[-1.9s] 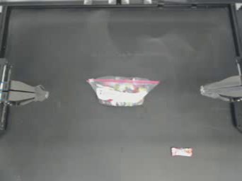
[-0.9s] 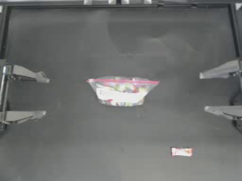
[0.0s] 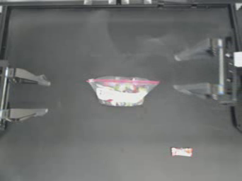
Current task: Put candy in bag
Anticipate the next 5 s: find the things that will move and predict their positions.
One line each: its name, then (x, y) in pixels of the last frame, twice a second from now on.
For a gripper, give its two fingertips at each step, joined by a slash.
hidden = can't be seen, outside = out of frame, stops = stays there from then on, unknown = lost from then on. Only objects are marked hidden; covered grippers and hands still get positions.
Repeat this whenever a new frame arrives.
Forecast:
right gripper: (175, 58)/(174, 87) (143, 54)/(142, 82) (118, 59)/(117, 85) (102, 64)/(102, 89) (94, 67)/(96, 91) (90, 70)/(92, 91) (88, 72)/(90, 90) (88, 73)/(90, 89) (88, 75)/(90, 88) (89, 77)/(90, 86) (89, 79)/(90, 85)

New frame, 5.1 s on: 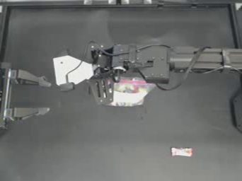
left gripper: (51, 85)/(50, 110) (51, 85)/(50, 110) (51, 85)/(50, 110) (51, 86)/(50, 110) (51, 85)/(50, 109) (51, 83)/(50, 106) (53, 79)/(54, 101) (62, 76)/(64, 97) (75, 75)/(78, 94) (86, 74)/(89, 91) (91, 74)/(94, 89)
right gripper: (90, 79)/(90, 85) (90, 80)/(90, 83) (90, 80)/(90, 83) (91, 81)/(91, 83) (92, 82)/(93, 85) (94, 82)/(94, 84) (96, 82)/(96, 85) (96, 83)/(97, 85) (97, 83)/(97, 86) (98, 83)/(99, 86) (100, 84)/(101, 86)

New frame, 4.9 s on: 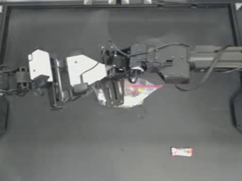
left gripper: (90, 74)/(93, 90) (95, 75)/(97, 89) (97, 77)/(99, 89) (97, 80)/(98, 88) (97, 82)/(98, 88) (97, 84)/(98, 88) (97, 85)/(97, 87) (97, 86)/(97, 88) (96, 87)/(97, 89) (96, 90)/(96, 93) (96, 90)/(96, 92)
right gripper: (100, 84)/(101, 86) (101, 84)/(101, 87) (101, 84)/(101, 87) (101, 84)/(101, 87) (101, 84)/(101, 87) (101, 84)/(101, 87) (101, 84)/(101, 87) (101, 85)/(102, 87) (103, 86)/(104, 88) (108, 89)/(109, 92) (117, 89)/(117, 92)

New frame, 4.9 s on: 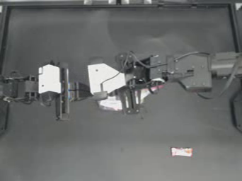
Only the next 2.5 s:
right gripper: (115, 89)/(116, 92) (124, 88)/(125, 91) (134, 87)/(134, 89) (144, 85)/(144, 88) (154, 84)/(154, 87) (162, 83)/(162, 86)

